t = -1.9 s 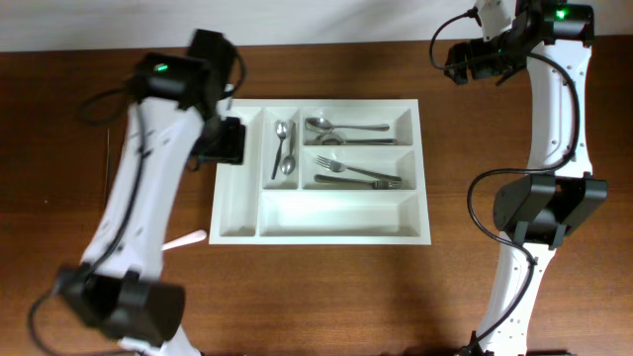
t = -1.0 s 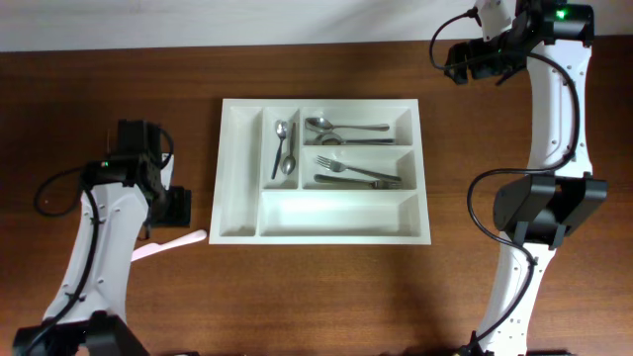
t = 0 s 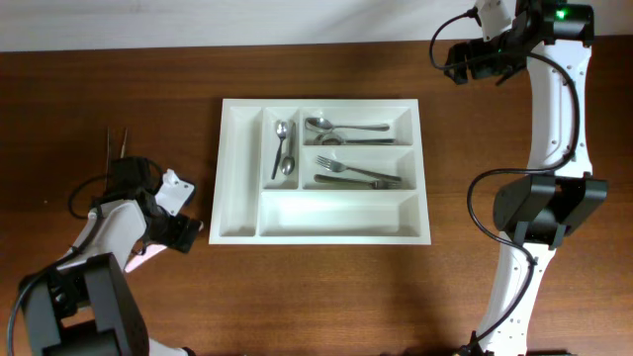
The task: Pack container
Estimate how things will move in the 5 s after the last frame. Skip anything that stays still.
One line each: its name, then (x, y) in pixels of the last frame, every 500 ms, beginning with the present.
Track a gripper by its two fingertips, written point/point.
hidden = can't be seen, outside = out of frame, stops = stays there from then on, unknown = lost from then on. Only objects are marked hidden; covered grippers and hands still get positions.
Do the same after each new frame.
pale pink plastic knife: (163, 248) (162, 247) (163, 247) (160, 245) (153, 239) (142, 200) (208, 170) (288, 171) hidden (318, 221) (318, 221)
robot's left gripper: (154, 225)/(193, 240) (159, 212)/(192, 223) (158, 243)/(185, 246) (164, 248)/(172, 249) (157, 242)/(160, 242) (138, 195)/(141, 196) (212, 166)/(214, 167) (307, 177)/(308, 180) (327, 197)/(328, 206) (275, 127)/(294, 158) (111, 132)/(145, 137)

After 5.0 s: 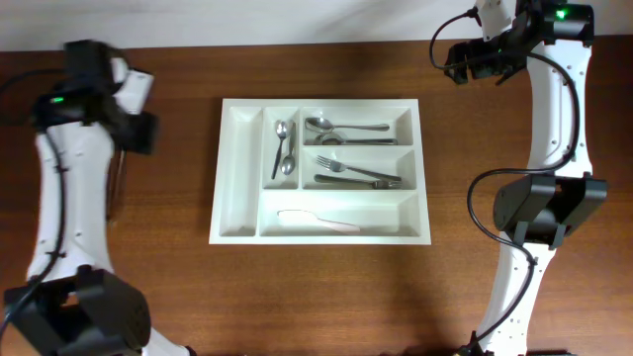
metal tongs: (114, 175) (114, 175) (114, 175) (114, 175) (114, 175) (117, 170) (127, 153) (170, 146) (213, 140) (240, 146) (244, 166)
robot's left gripper: (111, 132)/(145, 137) (106, 159)/(136, 159) (118, 179)/(146, 178) (110, 178)/(136, 177) (113, 176)/(132, 175) (127, 182)/(127, 182) (137, 139)/(137, 139) (219, 113)/(219, 113) (247, 116)/(247, 116) (249, 153)/(249, 153) (239, 164)/(264, 164)

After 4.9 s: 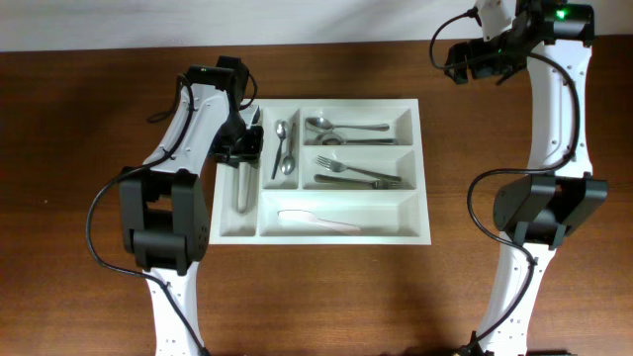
robot's left gripper: (240, 165)/(259, 165) (220, 120)/(255, 119) (126, 92)/(178, 90) stops
robot's right gripper: (446, 71)/(488, 61) (446, 71)/(488, 61) (446, 71)/(488, 61) (446, 71)/(488, 60) (516, 17)/outside (551, 152)/outside (464, 227)/(541, 196) (456, 209)/(516, 199) (447, 213)/(499, 209) (449, 213)/(502, 212) (447, 216)/(499, 215)

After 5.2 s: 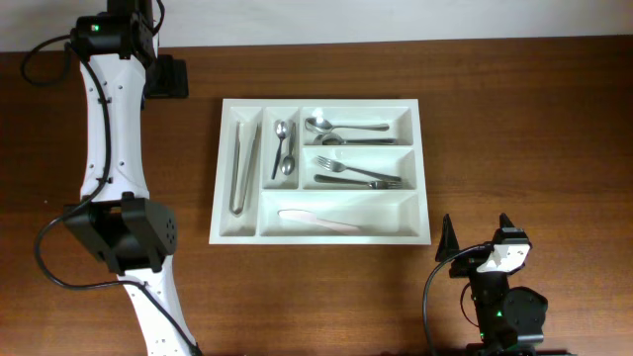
robot's left gripper: (123, 92)/(176, 90) (60, 63)/(151, 62) outside/(17, 304) (67, 240)/(149, 231) (143, 226)/(204, 225) (163, 229)/(217, 229) (153, 233)/(206, 228) (158, 231)/(211, 228) stops

